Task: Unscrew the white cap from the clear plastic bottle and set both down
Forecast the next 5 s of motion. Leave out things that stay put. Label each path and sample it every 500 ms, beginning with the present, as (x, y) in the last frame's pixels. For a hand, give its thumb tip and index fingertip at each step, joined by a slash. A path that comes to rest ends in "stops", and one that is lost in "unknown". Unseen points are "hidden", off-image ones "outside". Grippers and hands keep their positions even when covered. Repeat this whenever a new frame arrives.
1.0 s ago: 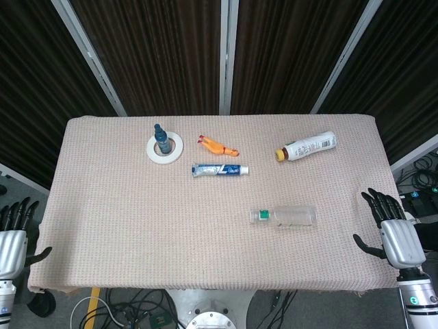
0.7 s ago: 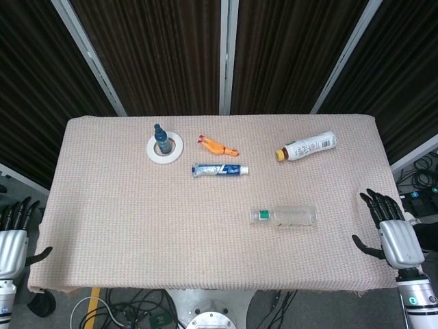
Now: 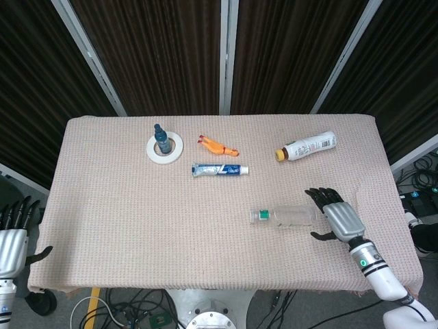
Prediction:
clear plastic bottle: (285, 216) (285, 216) (285, 216) (267, 213) (230, 215) (204, 212) (202, 215) (198, 217) stops
white bottle cap: (253, 217) (253, 217) (253, 217) (233, 212) (195, 215) (168, 212) (166, 217) (162, 218) stops
left robot hand: (52, 247)/(40, 201) (50, 247)/(38, 202) (49, 246)/(37, 201) (79, 234)/(76, 189) (128, 223)/(133, 178) (158, 223)/(166, 178) (162, 223)/(170, 178) (165, 228)/(172, 179) stops
right robot hand: (311, 233)/(305, 191) (296, 231)/(288, 193) (292, 227)/(285, 203) (273, 224)/(268, 202) (237, 226)/(230, 203) (212, 222)/(205, 199) (210, 225)/(203, 202) (207, 227)/(199, 204) stops

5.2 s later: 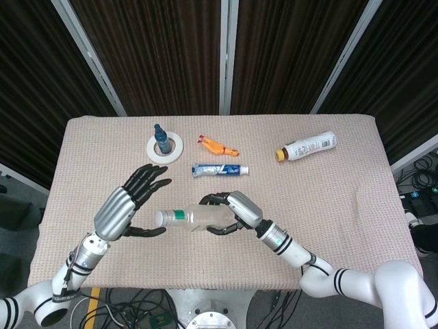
clear plastic bottle: (198, 217) (198, 217) (201, 216) (203, 216) (202, 216) (202, 216) (202, 215) (207, 214) (231, 207) (248, 204) (244, 211)
white bottle cap: (160, 219) (161, 218) (164, 217) (166, 216) (165, 217) (165, 216) (164, 216) (160, 213) (142, 205) (147, 218) (148, 219)
left robot hand: (166, 229)/(171, 180) (165, 229)/(170, 180) (161, 230)/(168, 190) (160, 229)/(168, 201) (163, 226)/(171, 206) (164, 225)/(171, 209) (165, 225)/(171, 209) (160, 222)/(166, 206) (141, 213)/(147, 197) (143, 223)/(153, 202) (120, 219)/(124, 182)
right robot hand: (207, 228)/(199, 204) (208, 228)/(200, 204) (210, 227)/(202, 203) (211, 226)/(203, 203) (210, 227)/(203, 203) (211, 227)/(203, 203) (210, 226)/(202, 202) (216, 225)/(209, 201) (238, 218)/(232, 195) (256, 215)/(249, 193) (256, 221)/(246, 196)

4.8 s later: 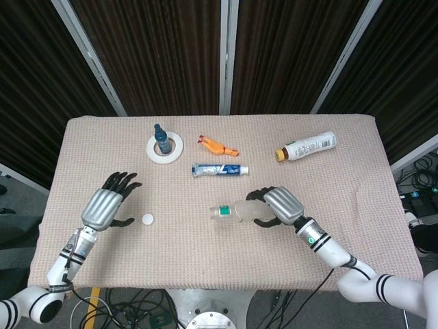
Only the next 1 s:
left robot hand: (133, 219)/(142, 184) (93, 218)/(90, 178) (49, 237)/(35, 197)
right robot hand: (254, 220)/(246, 199) (259, 223)/(245, 189) (347, 221)/(357, 181)

